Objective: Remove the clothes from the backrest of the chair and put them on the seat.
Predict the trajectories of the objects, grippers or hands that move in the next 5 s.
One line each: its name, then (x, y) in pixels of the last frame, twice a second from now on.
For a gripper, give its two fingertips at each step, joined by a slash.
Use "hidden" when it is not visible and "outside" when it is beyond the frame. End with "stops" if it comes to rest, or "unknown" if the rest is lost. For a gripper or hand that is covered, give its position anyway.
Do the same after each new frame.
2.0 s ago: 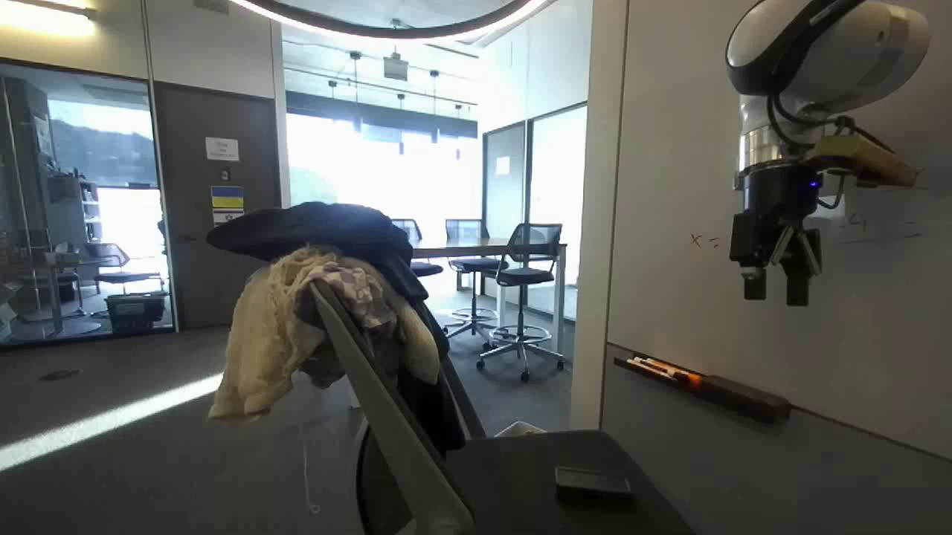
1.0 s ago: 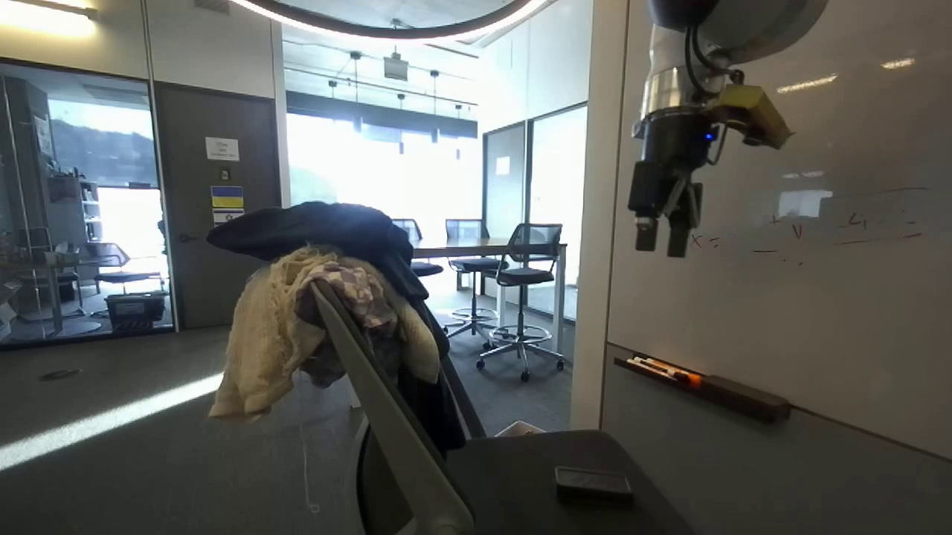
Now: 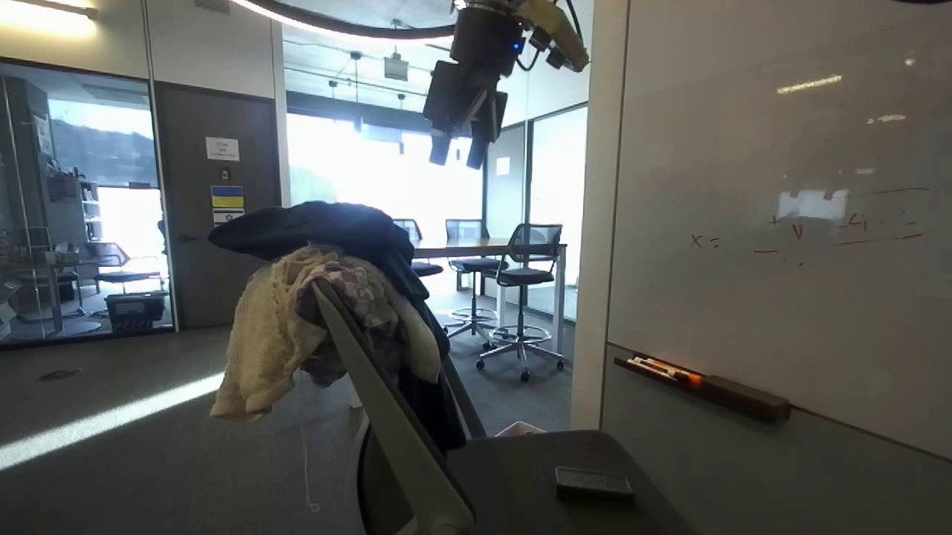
dark navy garment: (361, 282) (361, 282) (362, 283) (364, 284) (379, 289) (425, 310) (487, 374) (523, 402) (550, 412) (527, 431) (513, 452)
gripper: (472, 168)/(439, 166) (406, 189)/(367, 193) (380, 232)/(340, 243) (376, 243)/(357, 251) (374, 245)/(370, 246) (440, 219)/(437, 220) (528, 258)/(526, 259) (585, 313)/(583, 314) (589, 318)/(589, 319) (520, 336)/(520, 337) (512, 374)/(511, 376)

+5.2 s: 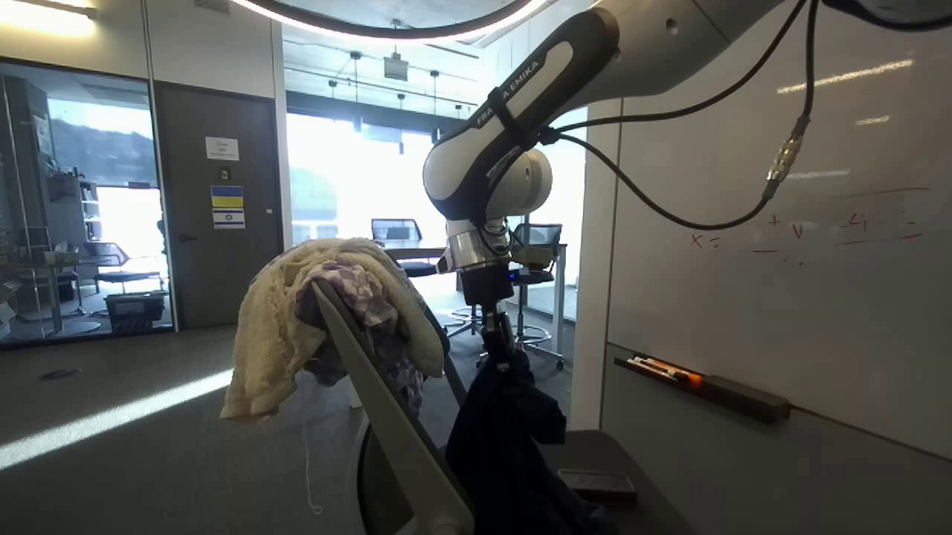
dark navy garment: (512, 461) (515, 482) (518, 492) stops
cream cloth: (315, 318) (315, 318) (315, 318) (315, 318) (315, 318) (315, 318) (312, 317) (308, 315) (303, 314) (315, 291) (350, 251)
purple checkered garment: (364, 328) (364, 328) (364, 328) (364, 328) (364, 328) (364, 328) (362, 328) (359, 328) (356, 328) (370, 314) (398, 297)
gripper: (510, 384)/(510, 386) (507, 376)/(503, 383) (511, 295)/(497, 299) (475, 179)/(455, 175) (407, 180)/(378, 181) (378, 225)/(369, 237) (365, 257)/(365, 278) (365, 274)/(367, 289) (366, 284)/(366, 287) (377, 265)/(377, 268) (423, 195)/(422, 197)

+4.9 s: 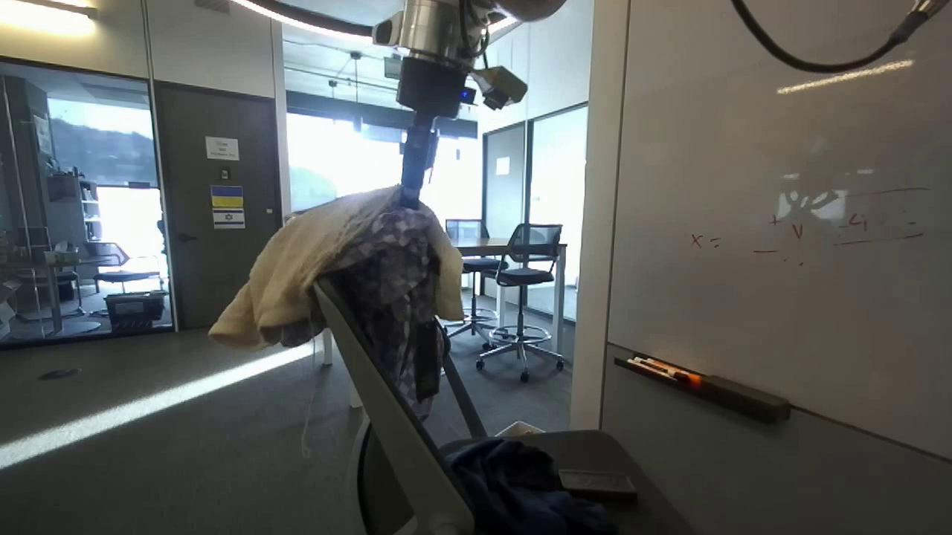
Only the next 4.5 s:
cream cloth: (329, 267) (410, 207) (509, 189) (514, 239) (502, 344) (480, 402) (492, 442) (509, 458) stops
purple checkered garment: (385, 299) (438, 289) (530, 260) (536, 335) (519, 409) (511, 448) (509, 472) (503, 493) stops
gripper: (408, 215)/(407, 216) (469, 145)/(467, 146) (528, 118)/(526, 120) (544, 163)/(543, 164) (530, 264)/(530, 266) (495, 332)/(495, 335) (505, 381)/(505, 384) (507, 366)/(501, 377) (534, 296)/(520, 302) (564, 241)/(540, 238)

